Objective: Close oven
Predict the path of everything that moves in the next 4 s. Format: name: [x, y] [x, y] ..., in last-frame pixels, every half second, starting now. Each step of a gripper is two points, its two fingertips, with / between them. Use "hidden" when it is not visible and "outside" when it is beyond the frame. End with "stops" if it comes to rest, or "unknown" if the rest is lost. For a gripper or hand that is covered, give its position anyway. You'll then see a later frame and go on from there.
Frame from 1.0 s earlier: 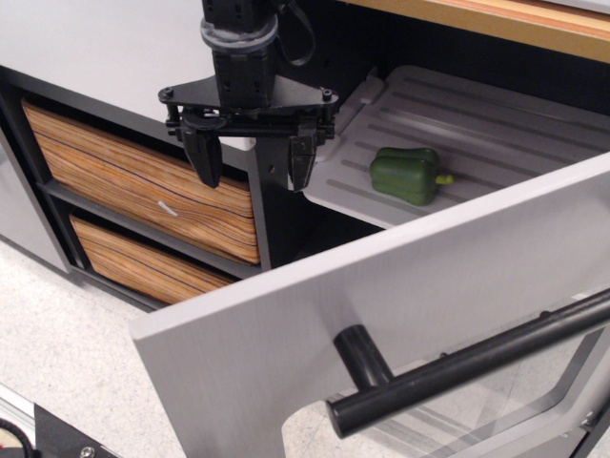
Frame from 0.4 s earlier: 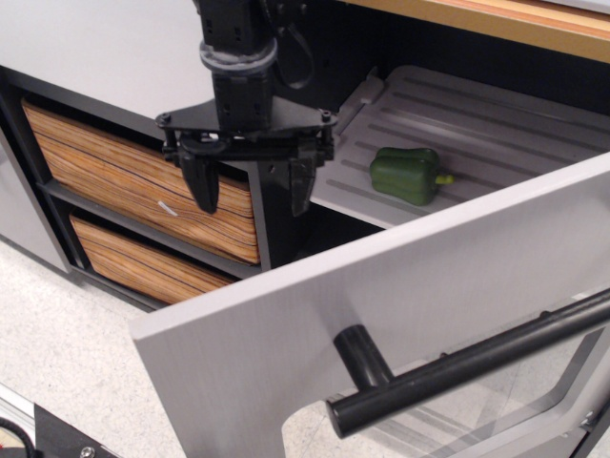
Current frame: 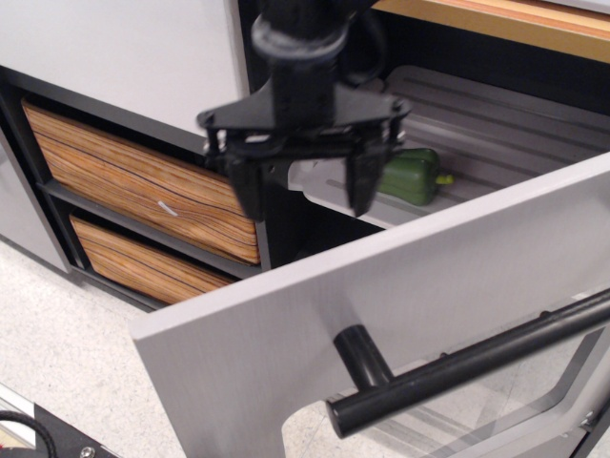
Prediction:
gray oven door with black handle: [405, 367] [405, 367] [405, 367] [405, 367] [405, 367] [397, 332] [389, 284] [390, 268] [398, 248]
black two-finger gripper: [254, 220]/[359, 216] [304, 177]/[424, 164] [343, 138]/[479, 119] [368, 226]/[517, 199] [379, 328]/[527, 304] [365, 278]/[496, 255] [324, 248]/[457, 221] [330, 382]/[451, 386] [360, 380]/[461, 385]

